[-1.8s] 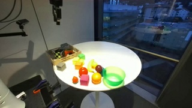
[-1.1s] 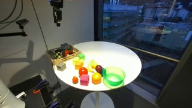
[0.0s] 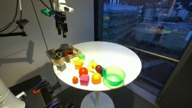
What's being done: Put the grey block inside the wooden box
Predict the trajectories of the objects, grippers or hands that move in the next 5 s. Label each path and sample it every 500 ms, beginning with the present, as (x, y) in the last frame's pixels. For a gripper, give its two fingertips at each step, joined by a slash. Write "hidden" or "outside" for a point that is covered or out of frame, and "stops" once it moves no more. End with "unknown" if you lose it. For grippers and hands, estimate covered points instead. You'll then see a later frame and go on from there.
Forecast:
gripper: (64, 38)/(60, 35) (64, 44)/(59, 42) (62, 50)/(57, 48) (61, 53)/(56, 50) (61, 53)/(56, 50) (61, 57)/(56, 54) (63, 62)/(57, 59) (64, 64)/(58, 61) (64, 65)/(57, 63) (64, 67)/(58, 66) (63, 68)/(59, 66)

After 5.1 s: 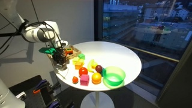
grey block: (61, 66) (61, 62) (61, 55) (61, 53) (59, 53) (56, 53) (55, 53) (53, 54) (53, 55) stops
gripper: (63, 67)/(59, 66) (63, 63)/(59, 62) (63, 56)/(59, 55) (63, 53)/(59, 52) (61, 52)/(58, 51) (60, 51)/(56, 51) (60, 51)/(55, 50) (62, 51)/(56, 50) (63, 52)/(58, 50) (65, 52)/(60, 51) (65, 53)/(61, 51)

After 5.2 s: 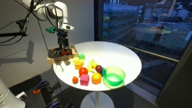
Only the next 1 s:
gripper: (65, 52)/(61, 50) (65, 47)/(61, 46) (65, 42)/(61, 40)

